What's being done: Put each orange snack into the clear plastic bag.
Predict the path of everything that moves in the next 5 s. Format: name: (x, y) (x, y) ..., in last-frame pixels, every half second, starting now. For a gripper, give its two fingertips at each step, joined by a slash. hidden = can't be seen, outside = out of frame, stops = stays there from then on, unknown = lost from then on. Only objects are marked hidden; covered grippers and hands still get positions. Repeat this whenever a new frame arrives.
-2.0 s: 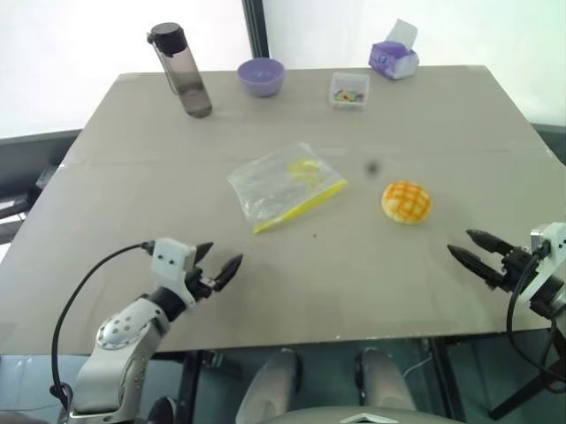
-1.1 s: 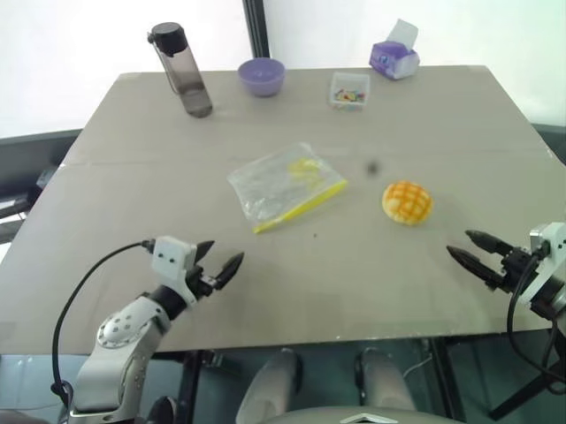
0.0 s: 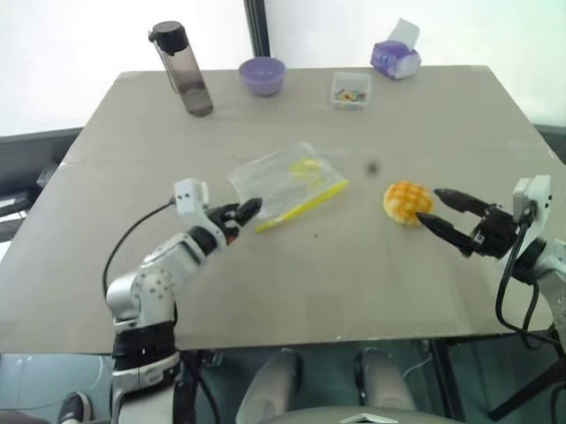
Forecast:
clear zip bag with yellow seal: (287, 185) (290, 185) (297, 185) (308, 188) (327, 199) (321, 199) (316, 196) (316, 170) (308, 154) (303, 145) (302, 154)
round orange bun: (409, 202) (410, 203) (415, 206) (417, 207) (412, 205) (409, 203) (406, 202) (403, 201) (397, 200) stops
left gripper: (241, 205)/(262, 199) (258, 206)/(272, 206) (266, 205)/(275, 215) (277, 207)/(282, 220) (297, 217)/(299, 220) (294, 216)/(295, 219) (289, 211)/(290, 213) (281, 178)/(289, 187) (280, 167)/(313, 196) (285, 152)/(299, 174) (283, 160)/(292, 174)
right gripper: (416, 214)/(434, 191) (412, 213)/(430, 190) (409, 215)/(426, 192) (397, 221)/(414, 197) (361, 230)/(375, 206) (349, 212)/(362, 193) (353, 196)/(356, 192) (351, 162)/(353, 159) (342, 152)/(344, 148) stops

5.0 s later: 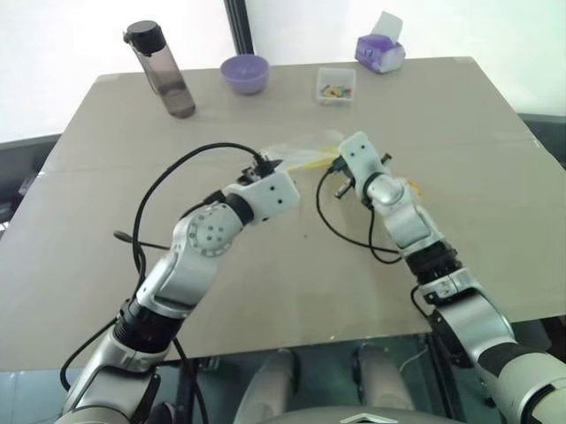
clear zip bag with yellow seal: (302, 154) (310, 148) (310, 153) (311, 156) (311, 156) (311, 157) (313, 158) (316, 159) (319, 165) (316, 171) (312, 170)
left gripper: (283, 160)/(292, 174) (279, 163)/(283, 166) (283, 163)/(287, 167) (288, 161)/(293, 168) (290, 164)/(293, 170) (290, 170)/(292, 173) (289, 171)/(292, 174) (289, 174)/(292, 177) (295, 175)/(296, 179) (301, 183)/(302, 187) (297, 183)/(299, 187)
right gripper: (339, 153)/(341, 149) (339, 143)/(341, 140) (336, 148)/(339, 145) (335, 155)/(338, 151) (335, 156)/(338, 153) (332, 161)/(339, 153) (336, 168)/(349, 155) (348, 170)/(362, 161) (336, 167)/(341, 165) (325, 179)/(336, 170) (323, 189)/(350, 161)

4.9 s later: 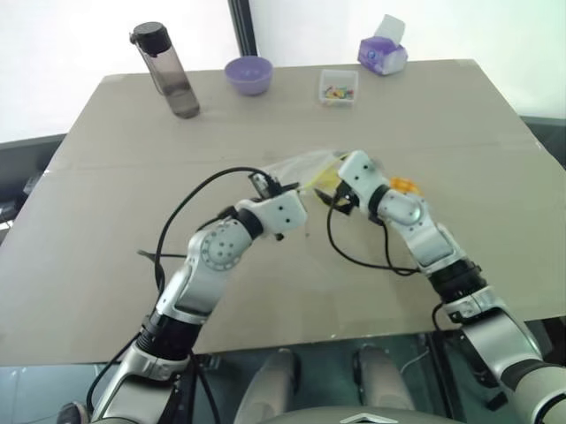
clear zip bag with yellow seal: (311, 171) (317, 167) (315, 164) (314, 164) (315, 165) (316, 167) (320, 170) (324, 174) stops
round orange bun: (398, 199) (398, 199) (397, 200) (383, 190) (364, 185) (352, 186) (340, 184) (328, 182) (324, 182) stops
right gripper: (314, 189)/(340, 159) (359, 191)/(389, 167) (386, 198)/(411, 183) (382, 190)/(396, 182) (364, 184)/(375, 177) (357, 187)/(369, 177) (359, 192)/(374, 177) (360, 196)/(378, 177) (375, 199)/(391, 173) (377, 185)/(382, 167) (377, 175)/(378, 167)

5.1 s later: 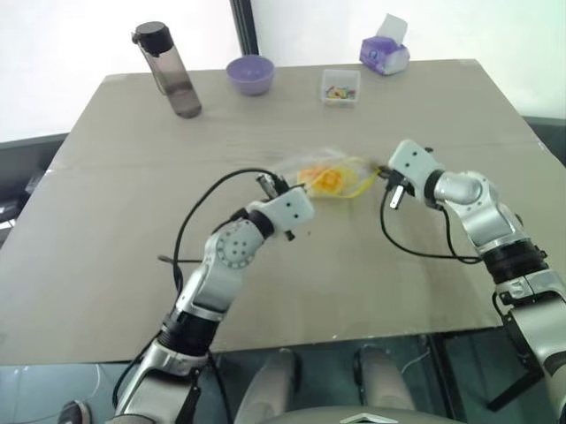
clear zip bag with yellow seal: (325, 174) (356, 155) (351, 159) (347, 163) (344, 167) stops
round orange bun: (323, 179) (348, 165) (336, 170) stops
left gripper: (303, 184)/(305, 187) (311, 132)/(313, 136) (310, 132)/(312, 136) (316, 138)/(317, 141) (318, 142)/(319, 146) stops
right gripper: (378, 173)/(378, 168) (411, 111)/(411, 105) (404, 144)/(422, 102) (337, 157)/(345, 110) (321, 163)/(322, 121) (323, 153)/(323, 140) (324, 151)/(323, 144) (324, 151)/(323, 144) (324, 150)/(324, 143) (323, 150)/(322, 143) (319, 149)/(319, 144)

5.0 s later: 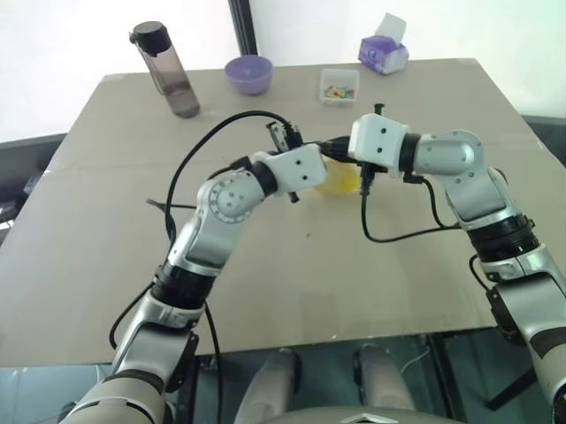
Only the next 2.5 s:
clear zip bag with yellow seal: (343, 168) (344, 169) (346, 170) (346, 174) (343, 184) (341, 194)
round orange bun: (335, 173) (336, 173) (337, 174) (337, 176) (339, 182) (340, 188)
left gripper: (320, 142)/(321, 146) (319, 145)/(319, 148) (317, 148)/(317, 152) (306, 158)/(311, 164) (283, 184)/(295, 193) (260, 209)/(280, 222)
right gripper: (319, 149)/(319, 144) (346, 150)/(346, 145) (381, 151)/(381, 145) (401, 162)/(403, 155) (410, 201)/(417, 190) (419, 239)/(431, 225)

